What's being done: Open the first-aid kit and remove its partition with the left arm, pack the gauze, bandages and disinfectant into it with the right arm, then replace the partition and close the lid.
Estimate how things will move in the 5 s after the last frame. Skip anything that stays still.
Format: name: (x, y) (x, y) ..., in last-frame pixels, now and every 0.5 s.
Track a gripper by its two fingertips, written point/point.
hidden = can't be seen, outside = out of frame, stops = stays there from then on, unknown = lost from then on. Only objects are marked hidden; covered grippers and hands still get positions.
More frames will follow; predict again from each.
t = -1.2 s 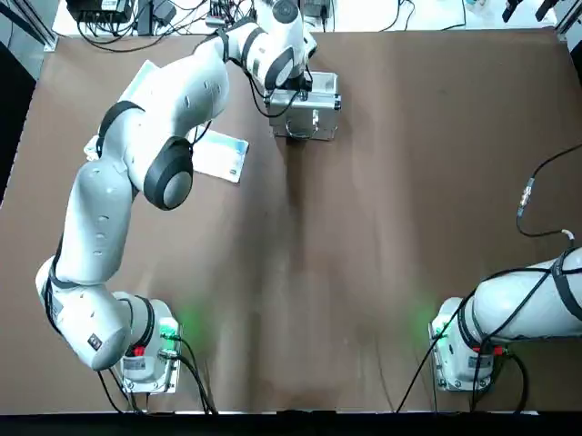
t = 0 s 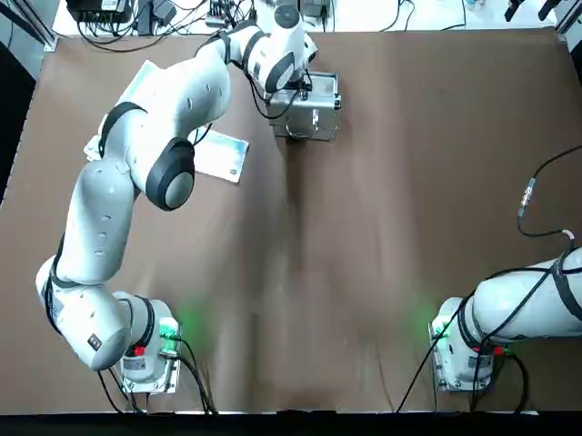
silver first-aid kit lid: (304, 111) (304, 111) (304, 111) (304, 111) (304, 111) (304, 111) (304, 111) (304, 105) (304, 97) (305, 90) (305, 89)
left gripper: (295, 108)/(305, 108) (288, 98)/(307, 98) (282, 81)/(302, 80) (272, 65)/(297, 64) (264, 64)/(290, 63) (277, 94)/(283, 84) (291, 112)/(291, 99) (289, 98)/(286, 87) (282, 75)/(273, 67) (274, 52)/(261, 48) outside

